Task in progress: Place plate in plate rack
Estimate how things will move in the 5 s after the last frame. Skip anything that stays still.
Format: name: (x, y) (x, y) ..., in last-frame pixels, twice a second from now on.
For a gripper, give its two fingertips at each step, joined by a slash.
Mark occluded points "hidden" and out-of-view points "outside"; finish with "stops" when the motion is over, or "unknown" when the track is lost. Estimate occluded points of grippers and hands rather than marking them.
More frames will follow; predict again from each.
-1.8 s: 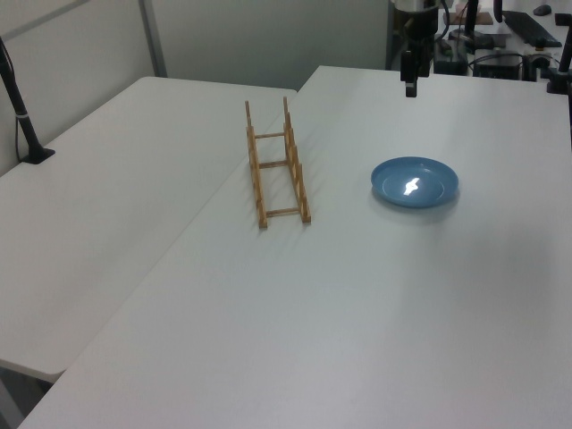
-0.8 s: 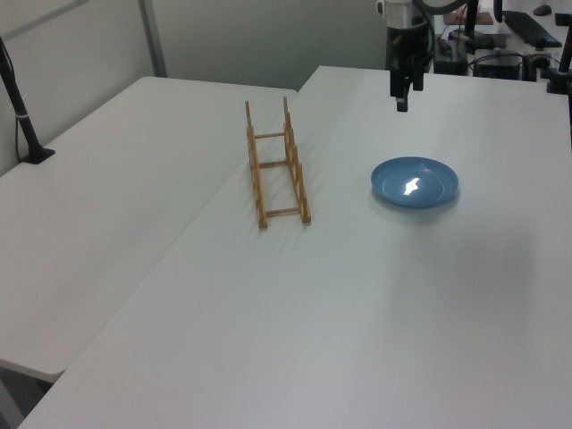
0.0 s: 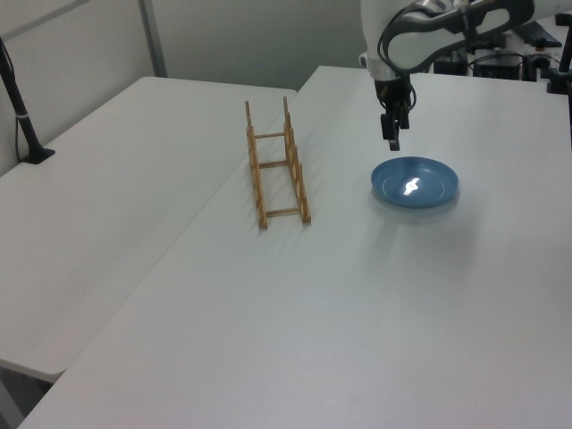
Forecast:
blue plate: (415, 182) (415, 182) (409, 182) (400, 181) (392, 182) (391, 183) (391, 183) (389, 183) (385, 182) (378, 178) (374, 178)
gripper: (405, 129)/(396, 149) (412, 149)/(410, 164) (407, 163)/(407, 171) (402, 165)/(402, 169) (380, 116)/(380, 116) (368, 74)/(368, 75) (389, 123)/(387, 136) (391, 152)/(390, 165) (387, 163)/(386, 166) (380, 149)/(380, 151) (372, 102)/(372, 102)

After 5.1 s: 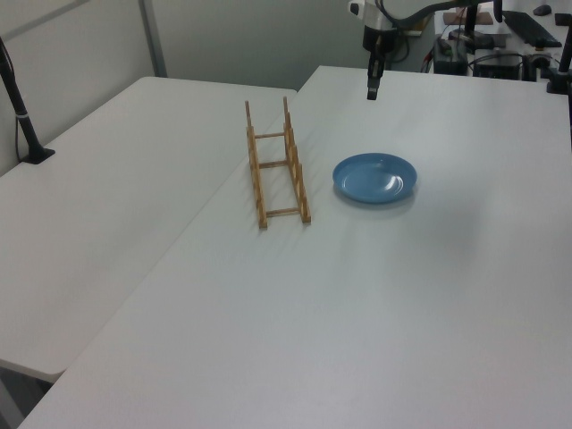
blue plate: (374, 178) (374, 178) (374, 178) (371, 177) (368, 177) (369, 154) (367, 96) (335, 57) (313, 64) (295, 73) (280, 88)
gripper: (372, 100)/(372, 100) (389, 136)/(387, 142) (394, 149)/(389, 154) (386, 155)/(382, 159) (380, 159)/(379, 159) (375, 147)/(375, 148) (372, 62)/(372, 63) (336, 12)/(336, 14) (315, 20)/(315, 22) (299, 26)/(299, 28) (286, 44)/(286, 46)

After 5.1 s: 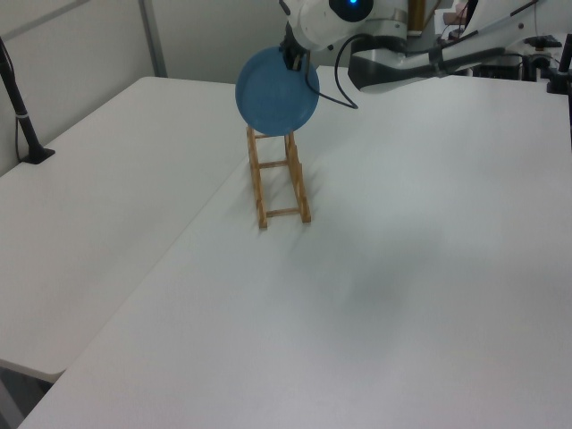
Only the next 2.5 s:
blue plate: (277, 91) (273, 101) (273, 114) (266, 121) stops
gripper: (284, 47)/(284, 48) (280, 57)/(280, 58) (278, 70)/(278, 74) (282, 64)/(274, 92) (275, 76)/(252, 102) (346, 115)/(319, 132)

